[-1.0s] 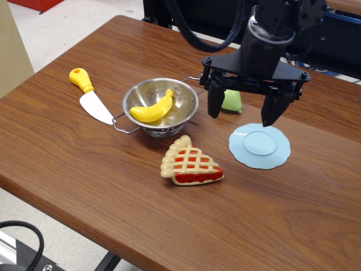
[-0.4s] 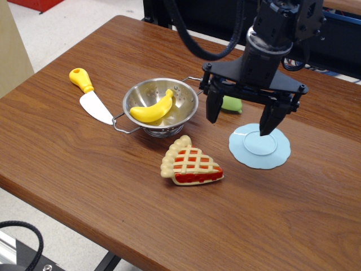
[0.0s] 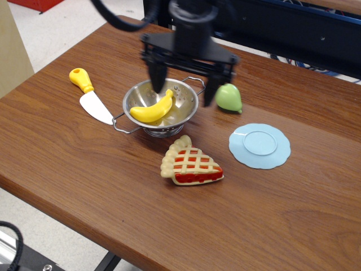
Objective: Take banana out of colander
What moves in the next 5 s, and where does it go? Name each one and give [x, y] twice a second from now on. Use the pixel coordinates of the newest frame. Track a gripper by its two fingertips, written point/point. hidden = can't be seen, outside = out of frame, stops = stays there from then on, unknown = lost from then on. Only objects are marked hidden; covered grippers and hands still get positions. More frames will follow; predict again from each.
yellow toy banana: [153, 110] [153, 110] [154, 110] [155, 112] [156, 113] [161, 102] [169, 84] [181, 56] [152, 55] [165, 62] [169, 65]
black robot gripper: [157, 93]/[207, 106] [137, 70]/[178, 84] [135, 75]/[174, 88] [140, 91]/[175, 103] [144, 108]/[177, 119] [152, 105]/[180, 113] [161, 88]/[186, 94] [173, 61]/[195, 65] [144, 60]/[165, 62] [153, 62]/[180, 62] [152, 55]/[190, 54]

